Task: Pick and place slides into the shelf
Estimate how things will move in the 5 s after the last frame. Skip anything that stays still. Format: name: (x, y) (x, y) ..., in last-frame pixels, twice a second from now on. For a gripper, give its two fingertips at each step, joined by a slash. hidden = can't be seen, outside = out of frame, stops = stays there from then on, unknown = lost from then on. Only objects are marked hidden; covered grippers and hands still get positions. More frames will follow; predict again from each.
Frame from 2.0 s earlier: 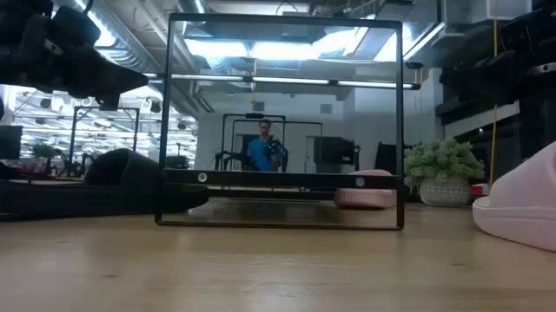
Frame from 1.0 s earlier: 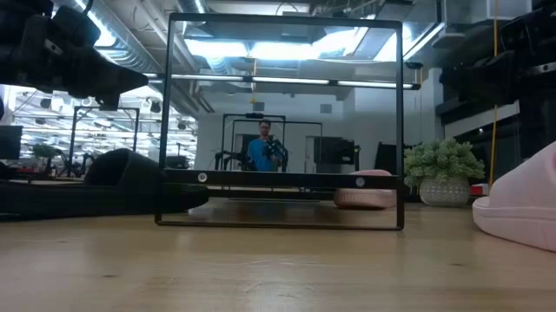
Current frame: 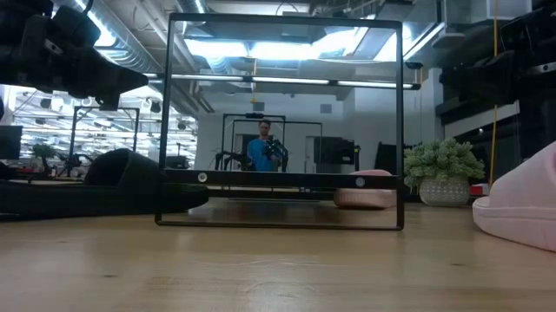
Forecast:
robot's left gripper: (147, 83)/(147, 83) (147, 83)/(147, 83) (147, 83)/(147, 83) (147, 83)/(147, 83) (147, 83)/(147, 83) (147, 83)/(147, 83) (147, 83)/(147, 83) (147, 82)/(147, 82) (137, 74)/(137, 74) (142, 61)/(142, 61) (144, 52)/(144, 52)
robot's right gripper: (443, 81)/(442, 81) (443, 81)/(442, 81) (443, 81)/(442, 81) (443, 81)/(442, 81) (443, 81)/(442, 81) (443, 81)/(442, 81) (443, 81)/(442, 82) (443, 81)/(442, 81) (443, 81)/(442, 82) (436, 80)/(436, 80) (437, 66)/(437, 67)

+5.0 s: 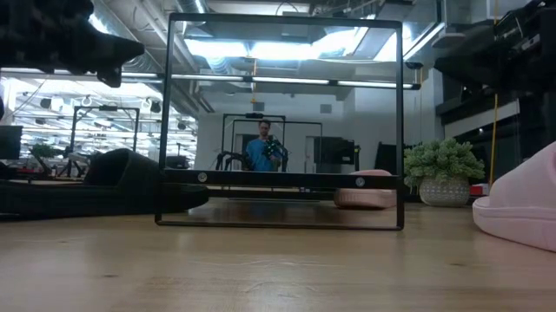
robot's left gripper: (144, 52)/(144, 52) (154, 79)/(154, 79) (151, 69)/(151, 69) (150, 63)/(150, 63) (145, 94)/(145, 94) (136, 80)/(136, 80) (111, 69)/(111, 69) (115, 81)/(115, 81) (133, 85)/(133, 85) (137, 86)/(133, 86) (134, 102)/(116, 102)
robot's right gripper: (437, 66)/(437, 67) (437, 69)/(436, 69) (437, 77)/(436, 78) (432, 81)/(431, 81) (432, 87)/(432, 87) stops

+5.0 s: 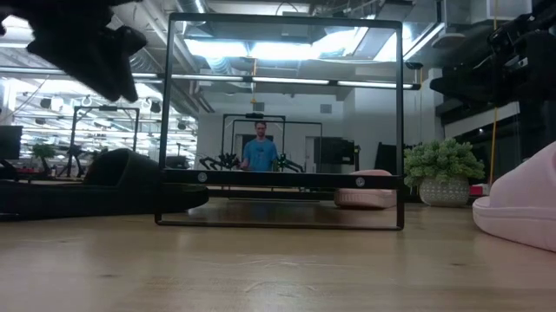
black slide sandal: (97, 187) (97, 187) (97, 187) (98, 187) (99, 187) (100, 187) (99, 185) (90, 175) (83, 159) (95, 113) (124, 88)
robot's left gripper: (134, 102)/(116, 102) (118, 145)/(100, 152) (123, 150)/(105, 158) (129, 149)/(114, 158) (123, 160)/(107, 169) (123, 161)/(111, 168) (117, 164)/(117, 164) (92, 162)/(92, 162) (98, 135)/(98, 135) (119, 95)/(119, 95) (150, 71)/(150, 71)

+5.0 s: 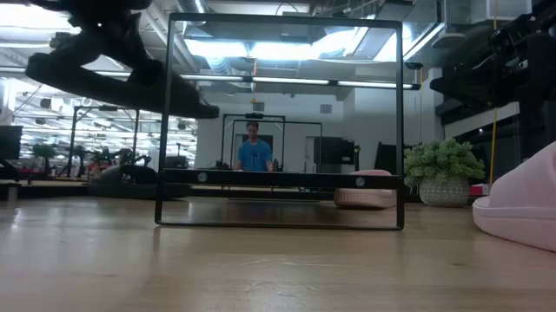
black slide sandal: (124, 88) (167, 80) (197, 70) (229, 64) (250, 81) (269, 108) (277, 120) (278, 125) (278, 133) (279, 136) (283, 144)
robot's left gripper: (150, 71)/(150, 71) (190, 62)/(190, 62) (216, 53)/(216, 53) (242, 53)/(242, 53) (259, 67)/(259, 67) (280, 100)/(280, 100) (284, 104)/(284, 104) (291, 114)/(291, 114) (286, 122)/(286, 122) (285, 118)/(285, 118) (290, 133)/(290, 133)

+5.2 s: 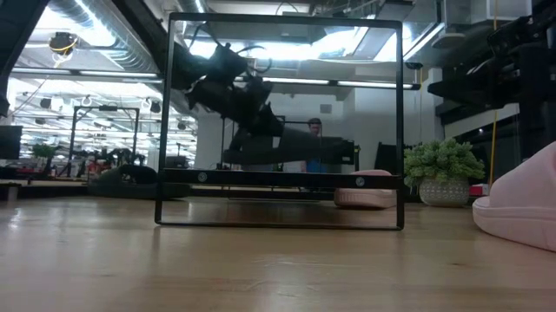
black slide sandal: (285, 149) (285, 149) (286, 149) (286, 149) (283, 161) stops
robot's left gripper: (288, 134)/(288, 134) (287, 133)/(287, 133) (291, 132)/(291, 132) (289, 135)/(289, 135) (290, 152)/(290, 152) (291, 150)/(291, 150) (290, 152)/(290, 153) (290, 151)/(289, 154) (292, 148)/(289, 155) (290, 150)/(288, 156) (288, 155)/(285, 161)

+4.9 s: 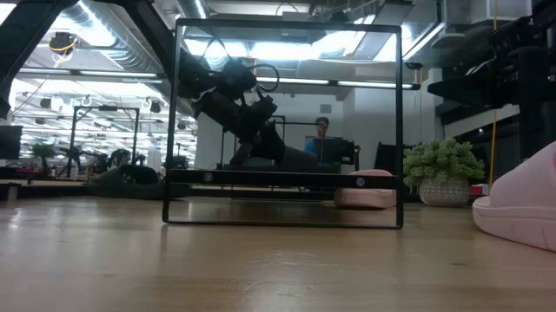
robot's left gripper: (288, 155)/(285, 161) (289, 155)/(286, 160) (289, 155)/(285, 160) (288, 156)/(284, 161) (286, 157)/(283, 162) (284, 158)/(281, 164) (281, 151)/(277, 156) (278, 150)/(274, 155) (261, 121)/(258, 126) (221, 112)/(217, 113) (207, 115)/(204, 114)

